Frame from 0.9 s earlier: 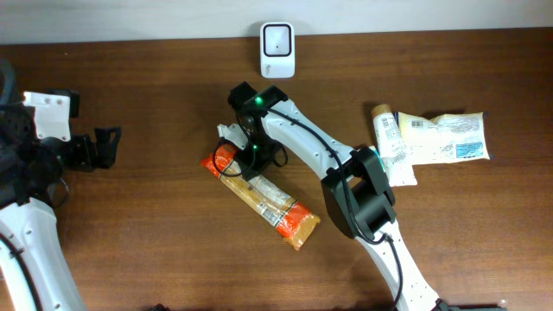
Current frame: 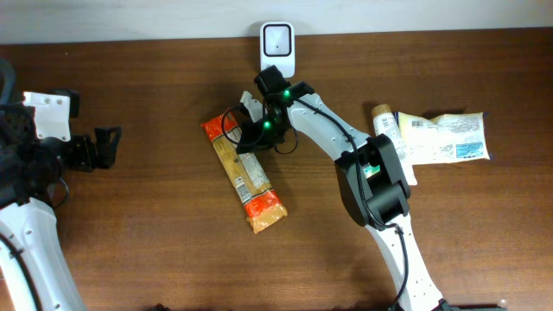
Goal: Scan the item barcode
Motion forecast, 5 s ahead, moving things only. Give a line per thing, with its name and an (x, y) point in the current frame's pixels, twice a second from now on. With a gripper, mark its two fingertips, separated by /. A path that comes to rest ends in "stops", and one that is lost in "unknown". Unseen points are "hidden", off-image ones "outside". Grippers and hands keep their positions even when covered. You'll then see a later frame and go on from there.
orange spaghetti packet: (245, 173) (264, 78) (270, 52) (245, 16) (253, 16) (272, 31) (330, 106) (373, 148) (386, 158) stops
white tube with tan cap: (393, 146) (393, 146) (393, 146) (393, 146) (393, 146) (393, 146) (393, 146) (396, 145) (397, 145) (399, 145) (405, 144)
robot's right gripper: (240, 152)/(241, 152) (267, 60)/(267, 60) (260, 46)/(260, 46) (234, 5)/(234, 4) (252, 14)/(252, 14) (247, 25)/(247, 24) (301, 65)/(302, 65) (362, 133)/(362, 133) (381, 110)/(409, 108) (336, 165)/(336, 165) (373, 154)/(373, 154)

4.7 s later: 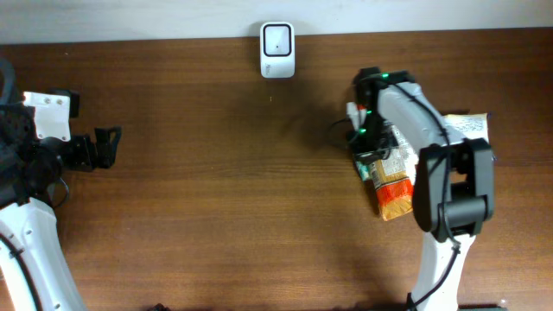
white tube with tan cap: (400, 145) (409, 143) (416, 142) stops
white and pale yellow pouch: (445, 138) (456, 135) (464, 133) stops
robot's left gripper: (72, 126)/(119, 130) (72, 126)/(119, 130) (72, 126)/(119, 130) (72, 126)/(119, 130) (72, 126)/(119, 130) (72, 126)/(119, 130) (72, 126)/(119, 130) (73, 121)/(127, 129) (116, 148)/(170, 162) (137, 193)/(185, 200) (137, 193)/(184, 200)
robot's right gripper: (364, 162)/(364, 162) (363, 109)/(369, 107) (371, 102)/(423, 84) (395, 56)/(457, 34) (385, 172)/(438, 158) (373, 191)/(420, 176) (369, 196)/(413, 181) stops

